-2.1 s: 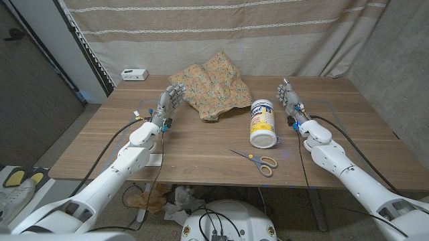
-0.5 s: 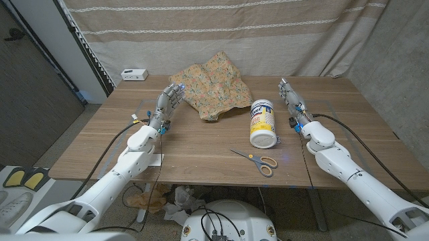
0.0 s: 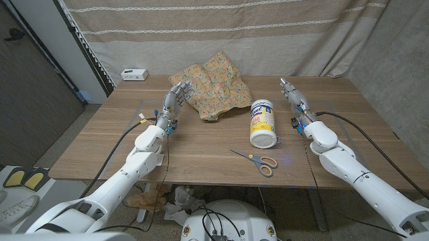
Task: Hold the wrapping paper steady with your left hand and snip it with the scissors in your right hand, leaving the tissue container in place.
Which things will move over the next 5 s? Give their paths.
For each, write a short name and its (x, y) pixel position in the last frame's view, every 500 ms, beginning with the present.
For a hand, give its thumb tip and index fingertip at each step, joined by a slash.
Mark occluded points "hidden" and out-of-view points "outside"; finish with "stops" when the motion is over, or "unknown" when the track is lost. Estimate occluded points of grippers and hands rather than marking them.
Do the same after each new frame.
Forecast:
left robot hand: (180, 82)/(189, 83) (186, 82)/(194, 82) (185, 83)/(194, 83) (185, 84)/(194, 84) (186, 85)/(195, 85) (187, 85)/(195, 85) (186, 84)/(195, 84) (187, 85)/(195, 85) stops
right robot hand: (282, 79)/(282, 84) (284, 82)/(286, 84) (282, 84)/(287, 83) (283, 86)/(289, 83) (282, 92)/(292, 85) (283, 97)/(294, 87) (281, 101)/(293, 89) (279, 105)/(289, 91) (275, 109)/(284, 94) (273, 112)/(282, 96) (271, 116)/(280, 99)

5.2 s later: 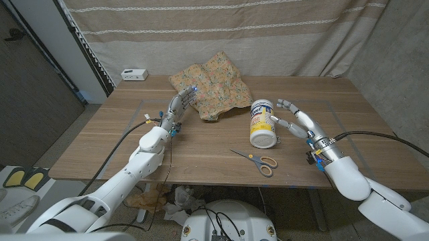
right robot hand: (271, 117)/(279, 100) (269, 122)/(276, 105) (267, 126)/(274, 109) (266, 129)/(271, 112) (264, 131)/(270, 113) (262, 134)/(267, 116) (260, 137)/(263, 122) (258, 141)/(261, 127) (255, 145)/(258, 131) (252, 148)/(257, 132) (250, 151)/(256, 135)

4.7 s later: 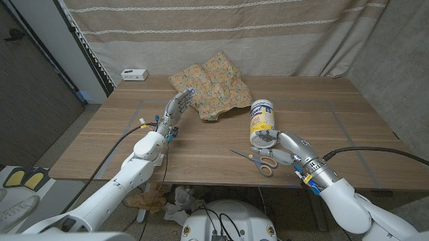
right robot hand: (251, 149)/(256, 133) (249, 152)/(256, 136) (249, 153)/(255, 137) (248, 153)/(255, 138) (247, 154)/(255, 139) (247, 155)/(255, 140) (247, 155)/(255, 141) (247, 156)/(255, 142) (247, 158)/(255, 144) stops

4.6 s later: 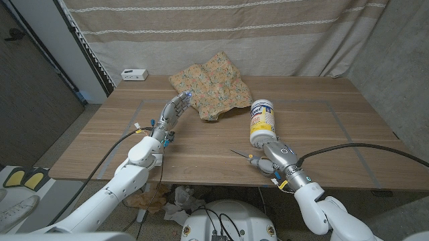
robot's right hand: (248, 151) (248, 153) (248, 154) (249, 155) (250, 155) (250, 156) (250, 157) stops

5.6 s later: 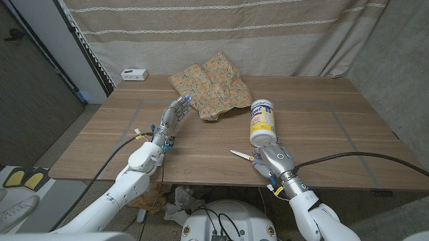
grey and orange scissors: (259, 163) (258, 160) (257, 158) (257, 155) (257, 150) (257, 146) (258, 142) (258, 139) (259, 136) (260, 131) (262, 127)
left robot hand: (183, 96)/(190, 98) (183, 96)/(190, 98) (183, 96)/(190, 98) (183, 96)/(190, 97) (184, 96)/(191, 97) (185, 97)/(192, 97) (186, 97)/(192, 97) (186, 97)/(193, 98) (189, 98)/(196, 99) (195, 97)/(203, 99) (202, 97)/(210, 99)
right robot hand: (253, 161)/(255, 153) (252, 159)/(254, 151) (251, 157)/(254, 149) (251, 154)/(253, 146) (252, 149)/(253, 141) (252, 145)/(253, 136) (253, 141)/(253, 131) (254, 138)/(254, 128) (255, 135)/(255, 125) (255, 131)/(257, 120) (257, 125)/(260, 116)

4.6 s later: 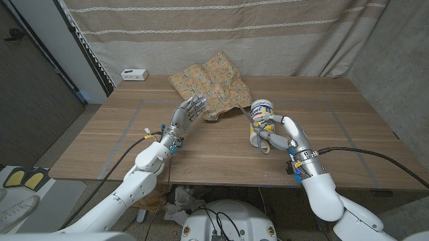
grey and orange scissors: (260, 131) (263, 126) (265, 121) (267, 117) (268, 115) (269, 112) (268, 110) (265, 109) (262, 109) (260, 109) (258, 108)
left robot hand: (196, 96)/(204, 98) (203, 97)/(211, 99) (210, 98)/(217, 99) (220, 102)/(225, 103) (230, 107)/(234, 108) (238, 108)/(241, 110) (243, 108)/(246, 112) (246, 108)/(249, 114) (251, 111)/(253, 117) (254, 113)/(256, 120) (255, 115)/(258, 122)
right robot hand: (255, 130)/(257, 119) (258, 124)/(260, 115) (260, 118)/(263, 110) (263, 115)/(266, 107) (264, 113)/(267, 104) (265, 110)/(267, 102) (264, 109)/(266, 100) (261, 108)/(263, 99) (258, 107)/(260, 99) (255, 108)/(258, 100) (253, 107)/(256, 99)

